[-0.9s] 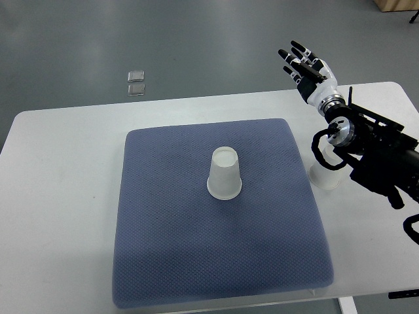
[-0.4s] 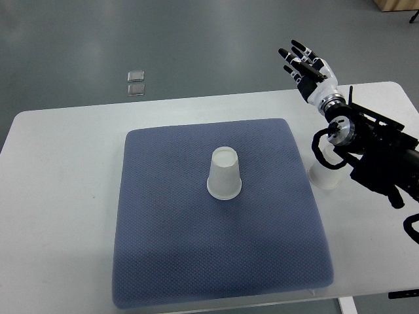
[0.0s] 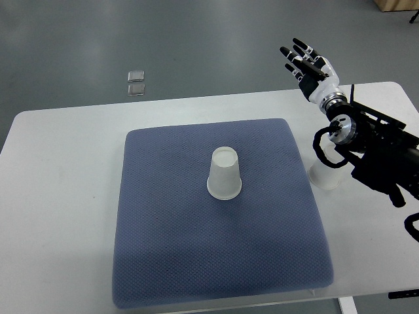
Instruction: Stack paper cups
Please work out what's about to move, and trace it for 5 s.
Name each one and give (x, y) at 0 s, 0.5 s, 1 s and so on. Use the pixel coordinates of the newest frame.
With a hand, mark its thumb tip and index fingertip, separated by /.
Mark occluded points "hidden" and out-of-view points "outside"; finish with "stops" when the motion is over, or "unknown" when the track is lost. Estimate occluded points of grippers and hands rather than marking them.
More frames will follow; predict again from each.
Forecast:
white paper cup: (329, 167) (329, 167) (329, 167) (329, 167) (329, 167) (329, 167) (329, 167) (330, 168) (328, 150) (299, 123) (268, 126)
five-fingered robot hand: (294, 61)/(281, 48) (312, 44)/(299, 32) (319, 66)/(317, 37) (368, 137)/(346, 115) (357, 152)/(334, 132) (346, 166)/(322, 149) (338, 172)/(317, 158) (333, 173)/(316, 162) (330, 156)/(314, 145) (303, 129)/(284, 119) (273, 131)/(253, 123)

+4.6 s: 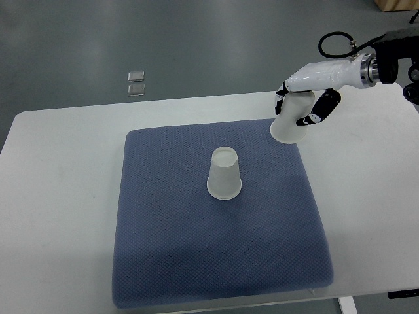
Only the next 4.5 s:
white paper cup: (292, 118) (262, 128) (233, 139) (223, 145) (226, 150) (226, 163) (225, 170) stops
five-fingered robot hand: (297, 123)/(277, 114) (268, 134)/(247, 126) (239, 144)/(216, 137) (229, 151)/(207, 144) (235, 156)/(212, 147) (239, 151)/(212, 141) (228, 111)/(201, 91) (219, 60)/(198, 31) (257, 40)/(239, 20) (280, 27)/(264, 14)

